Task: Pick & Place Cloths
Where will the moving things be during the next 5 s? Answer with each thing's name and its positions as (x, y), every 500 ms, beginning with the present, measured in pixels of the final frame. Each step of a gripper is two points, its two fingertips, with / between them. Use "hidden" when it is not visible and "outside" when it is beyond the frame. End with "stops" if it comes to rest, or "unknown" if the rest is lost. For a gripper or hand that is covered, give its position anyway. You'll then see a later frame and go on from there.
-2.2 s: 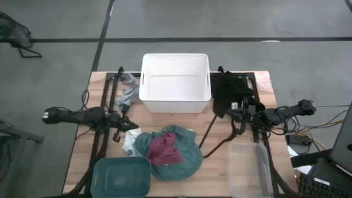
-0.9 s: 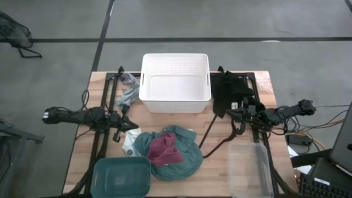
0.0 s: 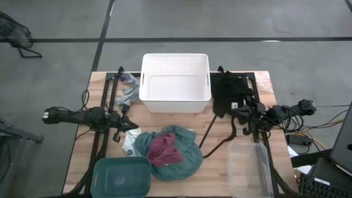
black cloth: (235, 96) (235, 96) (235, 96) (235, 96) (235, 96) (235, 97) (235, 97) (235, 95) (234, 82) (232, 66) (231, 60)
robot's right gripper: (231, 110)/(231, 110) (223, 111)/(223, 110) (231, 96)/(236, 92) (232, 96)/(238, 92) (229, 96)/(237, 90) (229, 99)/(235, 94) (232, 102)/(232, 101) (234, 94)/(235, 94) (240, 72)/(240, 72) (242, 49)/(242, 48) (240, 41)/(240, 41)

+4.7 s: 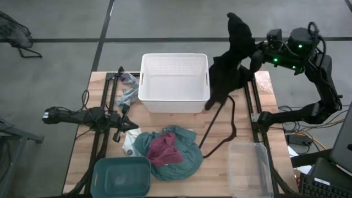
black cloth: (231, 63) (230, 58) (205, 64) (195, 83) (198, 92) (199, 96) (199, 96) (199, 96) (198, 96) (198, 94) (200, 91)
robot's right gripper: (240, 47)/(240, 47) (238, 35)/(238, 34) (197, 26)/(198, 26) (172, 53)/(173, 50) (195, 75)/(198, 68) (218, 90)/(224, 83) (223, 102)/(230, 94) (223, 102)/(230, 96) (223, 103)/(227, 100) (223, 94)/(223, 94) (219, 64)/(219, 64)

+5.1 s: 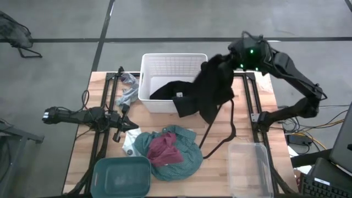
black cloth: (200, 90) (193, 76) (192, 81) (191, 86) (191, 88) (190, 88) (190, 88) (188, 86) (184, 85) (179, 86) (175, 86)
robot's right gripper: (215, 59)/(216, 59) (191, 33)/(191, 33) (165, 52)/(165, 52) (170, 69)/(171, 67) (190, 73)/(194, 66) (207, 99)/(210, 90) (211, 106)/(214, 99) (211, 102)/(213, 98) (207, 84)/(208, 84) (188, 79)/(188, 79) (177, 80)/(177, 79)

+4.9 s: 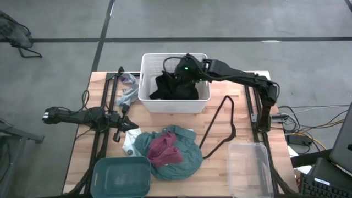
maroon cloth: (164, 150) (164, 150) (164, 150) (164, 150) (164, 150) (164, 150) (165, 149) (167, 148) (181, 144) (212, 150) (235, 146)
robot's right gripper: (177, 79)/(177, 79) (179, 81)/(179, 80) (176, 86)/(178, 80) (175, 109)/(176, 99) (171, 141)/(170, 131) (172, 156)/(171, 147) (173, 155)/(173, 149) (173, 152)/(173, 152) (184, 139)/(184, 139) (219, 140)/(219, 140) (246, 136)/(246, 136)

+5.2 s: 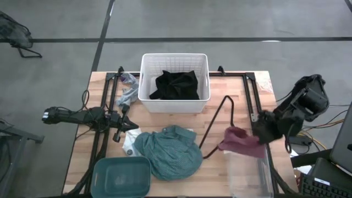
maroon cloth: (243, 143) (242, 152) (241, 161) (241, 163) (240, 164) (239, 164) (239, 164) (239, 164) (239, 164) (239, 165) (240, 169)
robot's right gripper: (259, 145)/(259, 145) (265, 167)/(265, 167) (261, 188)/(261, 188) (261, 186)/(261, 186) (266, 186)/(268, 183) (238, 160)/(245, 157) (230, 151)/(236, 148) (226, 151)/(232, 149) (228, 150)/(232, 149) (230, 152)/(230, 152) (238, 161)/(239, 161)

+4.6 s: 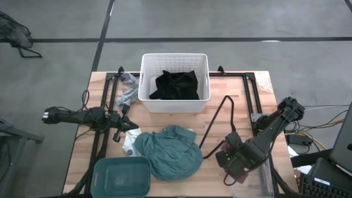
maroon cloth: (239, 165) (241, 169) (243, 174) stops
teal patterned shirt: (170, 152) (170, 152) (170, 152) (170, 152) (170, 152) (170, 152) (170, 153) (169, 153) (168, 152) (170, 139) (179, 102)
robot's right gripper: (231, 153)/(231, 153) (242, 164)/(242, 164) (255, 171)/(257, 171) (245, 162)/(252, 160) (221, 149)/(229, 145) (184, 151)/(188, 142) (178, 160)/(181, 150) (173, 162)/(175, 155) (174, 151)/(175, 150) (178, 132)/(178, 131) (188, 83)/(189, 82)

